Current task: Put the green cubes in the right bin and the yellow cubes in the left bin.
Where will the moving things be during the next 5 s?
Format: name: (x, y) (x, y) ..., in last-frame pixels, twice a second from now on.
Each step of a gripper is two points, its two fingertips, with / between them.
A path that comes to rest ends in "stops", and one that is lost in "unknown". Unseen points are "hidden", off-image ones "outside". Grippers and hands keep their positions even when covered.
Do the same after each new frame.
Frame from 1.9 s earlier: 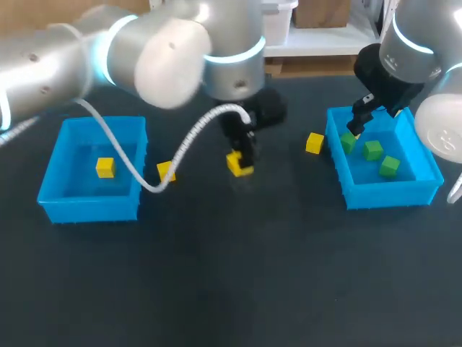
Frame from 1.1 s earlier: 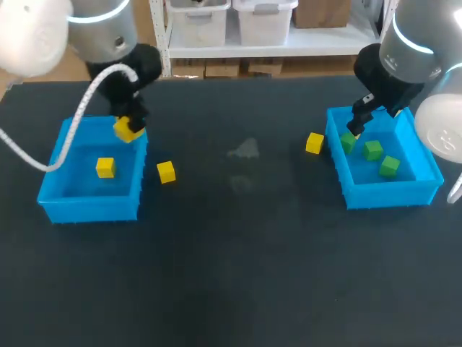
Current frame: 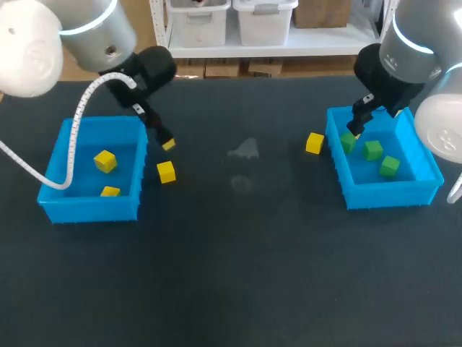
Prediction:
yellow cube: (166, 172) (166, 172) (166, 172) (166, 172) (167, 172) (170, 171) (155, 131) (141, 136) (128, 172) (126, 180) (126, 180)
robot's left gripper: (149, 120)/(168, 146) (155, 136)/(166, 164) (163, 149)/(173, 176) (160, 157)/(169, 185) (160, 164)/(169, 190) (166, 168)/(170, 178) (163, 126)/(170, 134) (113, 121)/(122, 129) (98, 133)/(117, 149) (145, 97)/(163, 123) (204, 98)/(213, 127)

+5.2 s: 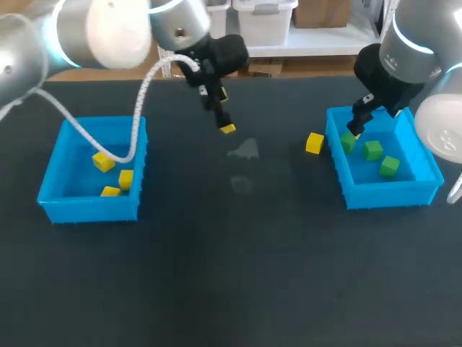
yellow cube: (315, 143) (315, 143) (315, 143) (315, 143) (315, 143) (315, 143) (315, 143) (315, 143) (315, 142) (315, 142) (308, 130)
robot's left gripper: (224, 102)/(230, 130) (251, 115)/(254, 143) (267, 122)/(270, 151) (283, 125)/(283, 155) (300, 121)/(305, 149) (307, 125)/(308, 153) (309, 127)/(307, 155) (309, 129)/(308, 157) (310, 130)/(309, 158) (308, 138)/(307, 150) (304, 132)/(304, 142)

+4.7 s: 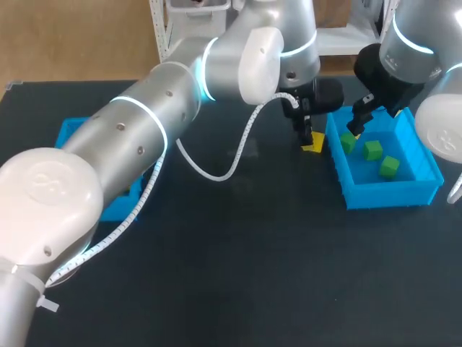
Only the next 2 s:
yellow cube: (315, 142) (304, 123) (275, 96) (226, 78) (194, 72)
robot's left gripper: (308, 138)/(308, 148) (298, 123)/(299, 133) (268, 93)/(270, 102) (217, 73)/(222, 81) (156, 83)/(164, 90)

